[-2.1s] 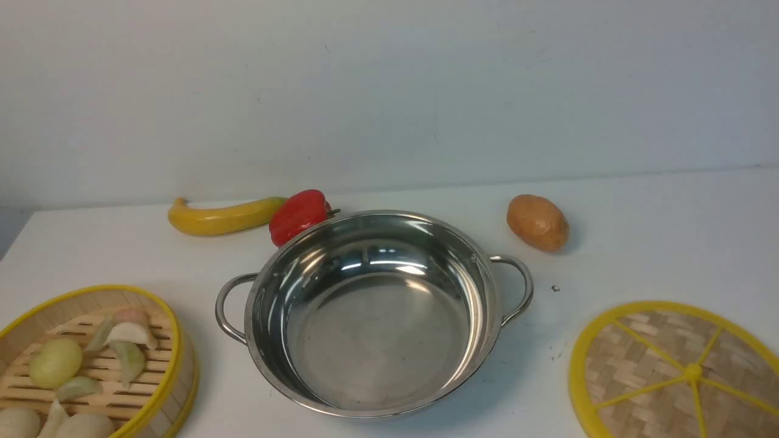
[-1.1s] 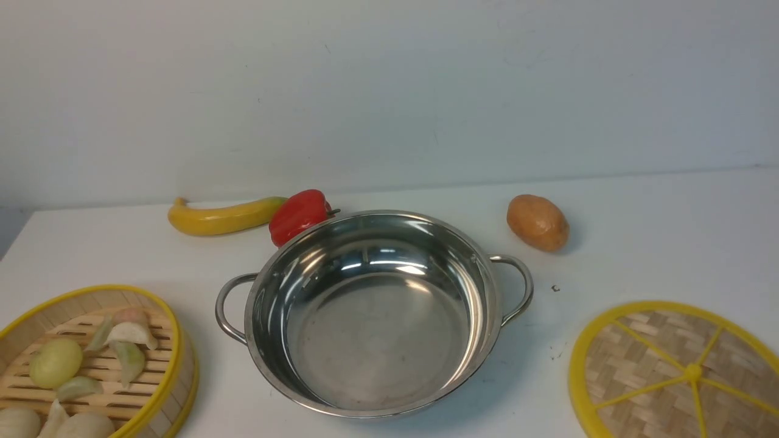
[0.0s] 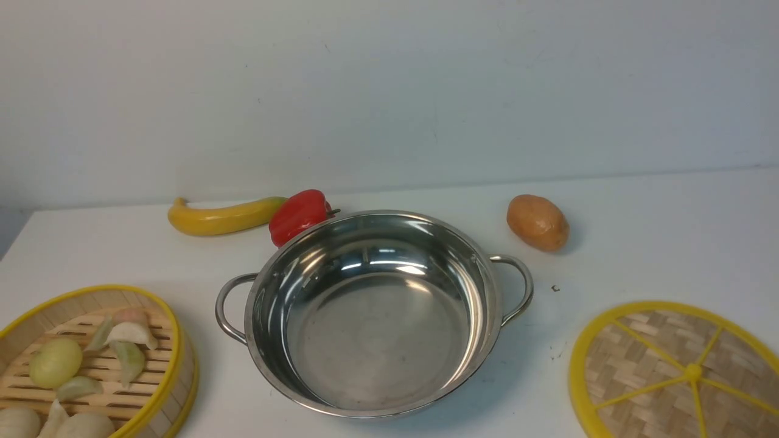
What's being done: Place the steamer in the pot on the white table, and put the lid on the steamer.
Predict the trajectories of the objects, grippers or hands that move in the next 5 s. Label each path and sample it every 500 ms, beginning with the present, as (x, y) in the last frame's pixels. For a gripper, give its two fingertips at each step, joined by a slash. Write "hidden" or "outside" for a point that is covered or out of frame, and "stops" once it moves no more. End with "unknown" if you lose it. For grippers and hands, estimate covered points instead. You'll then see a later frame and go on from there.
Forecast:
robot's left gripper: outside outside (43, 432)/(57, 422) (0, 403)/(32, 404) outside outside outside/(23, 309) (136, 315)/(167, 319) (156, 352)/(189, 354) (164, 357)/(196, 359) (164, 359)/(195, 362)

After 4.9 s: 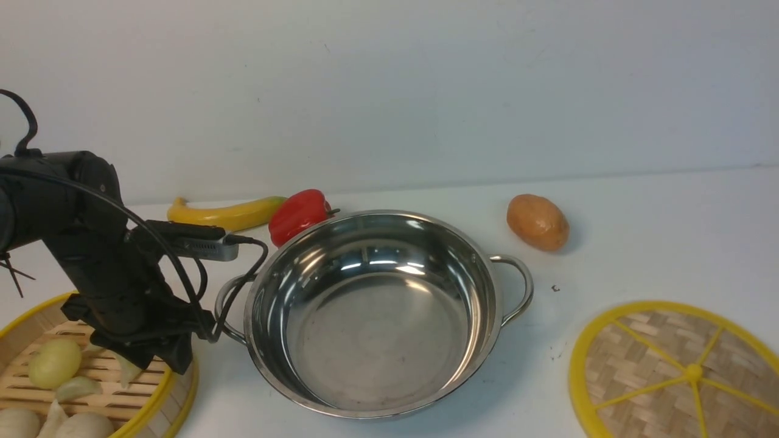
yellow-rimmed bamboo steamer with food: (83, 378) (83, 378) (83, 378) (83, 378) (79, 371) (69, 354) (65, 331) (85, 290) (61, 236) (140, 215) (260, 262)
robot's left gripper: (164, 361)/(195, 364) (171, 349)/(201, 352) (172, 358)/(203, 359) (177, 366)/(205, 367) (189, 376)/(196, 375) (172, 367)/(174, 367) (160, 313)/(163, 313) (184, 262)/(187, 262) (160, 225)/(163, 225) (241, 230)/(244, 231) (348, 292)/(351, 294)

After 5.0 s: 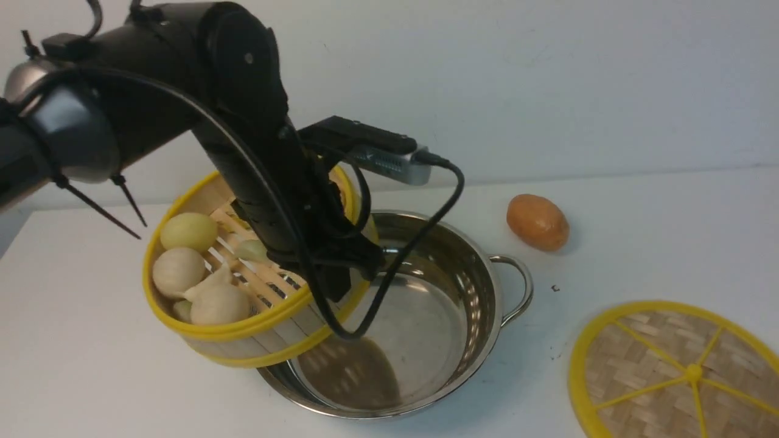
yellow-rimmed bamboo steamer with food: (260, 262) (299, 269) (338, 277) (363, 292) (366, 295) (367, 296) (372, 305) (377, 315) stops
robot's left gripper: (348, 292)/(351, 294) (415, 304)/(417, 306) (431, 328)/(434, 329) (435, 345)/(438, 347) (441, 354)/(443, 356) (442, 351)/(445, 353) (444, 351)/(454, 359) (434, 338)/(455, 355) (433, 349)/(454, 366) (448, 296)/(469, 313) (466, 258)/(486, 275)

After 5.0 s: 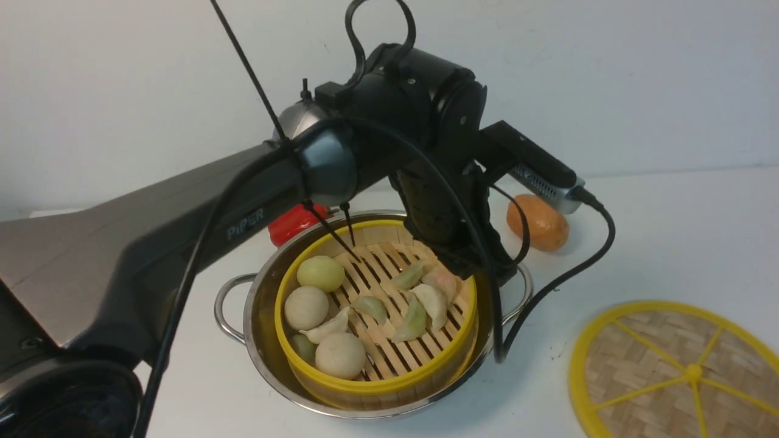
robot's left gripper: (466, 258)/(486, 275) (397, 182)/(412, 195) (283, 72)/(284, 72) (226, 149)/(227, 149) (70, 140)/(71, 141) (69, 143)/(70, 143) (114, 107)/(116, 108) (5, 264)/(9, 264) outside outside outside

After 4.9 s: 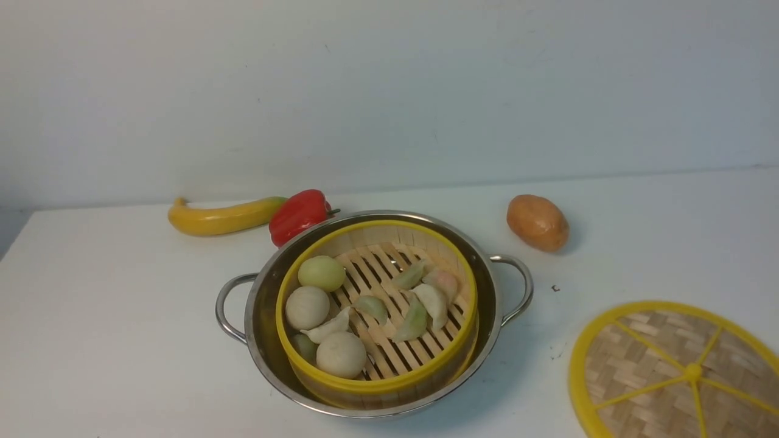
robot's right gripper: outside outside outside outside outside outside outside outside (744, 310)/(772, 302) (735, 345)/(771, 334) (704, 362)/(739, 354)

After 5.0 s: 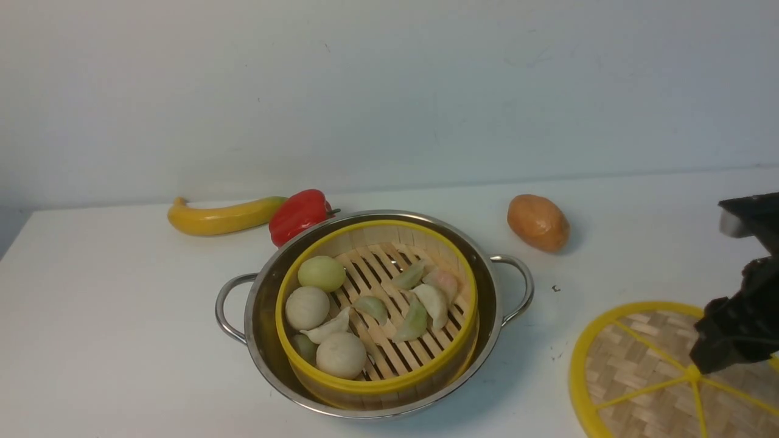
yellow-rimmed woven lid: (691, 384) (691, 384) (691, 384) (691, 384) (691, 384) (694, 384) (689, 319) (638, 238) (520, 221) (399, 238) (391, 258)
robot's right gripper: (702, 361)/(736, 353) (682, 356)/(717, 345) (679, 359)/(712, 350) (685, 393)/(718, 384) (686, 384)/(710, 378) (692, 383)/(706, 379) (696, 310)/(711, 305) (658, 194)/(672, 190) (530, 206)/(542, 199) (412, 211)/(423, 203) (399, 233)/(410, 225)

